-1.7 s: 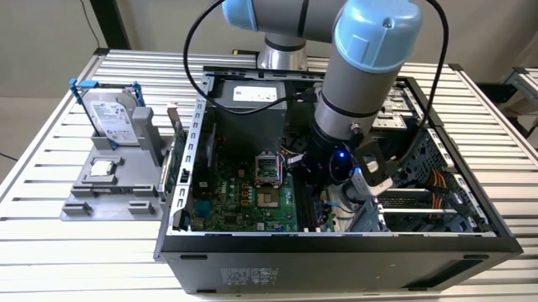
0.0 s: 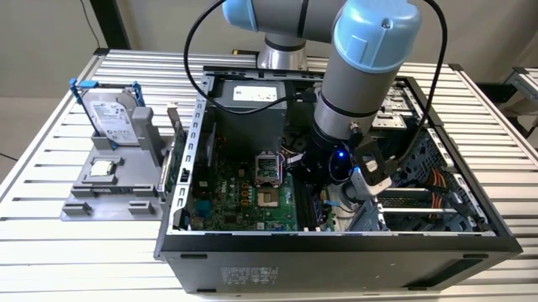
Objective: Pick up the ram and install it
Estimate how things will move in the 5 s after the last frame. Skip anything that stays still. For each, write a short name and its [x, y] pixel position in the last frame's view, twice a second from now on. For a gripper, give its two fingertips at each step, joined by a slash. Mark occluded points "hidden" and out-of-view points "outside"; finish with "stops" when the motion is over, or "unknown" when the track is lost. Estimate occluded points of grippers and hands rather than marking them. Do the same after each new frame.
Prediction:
gripper: [314, 192]/[314, 192] [314, 192]/[314, 192] [314, 192]/[314, 192] [314, 192]/[314, 192] [313, 193]/[313, 193] [313, 193]/[313, 193] [337, 190]/[292, 189] [337, 190]/[292, 189] [339, 186]/[293, 185] [341, 181]/[294, 180] [342, 179]/[295, 178]

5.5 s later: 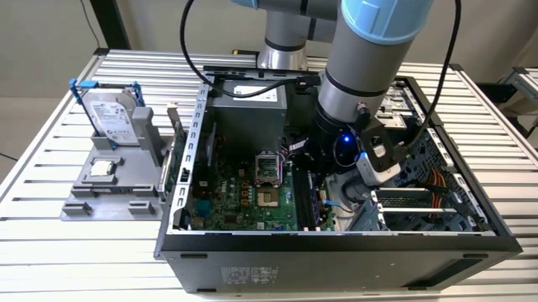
gripper: [333, 180]/[303, 179] [317, 182]/[317, 182] stops

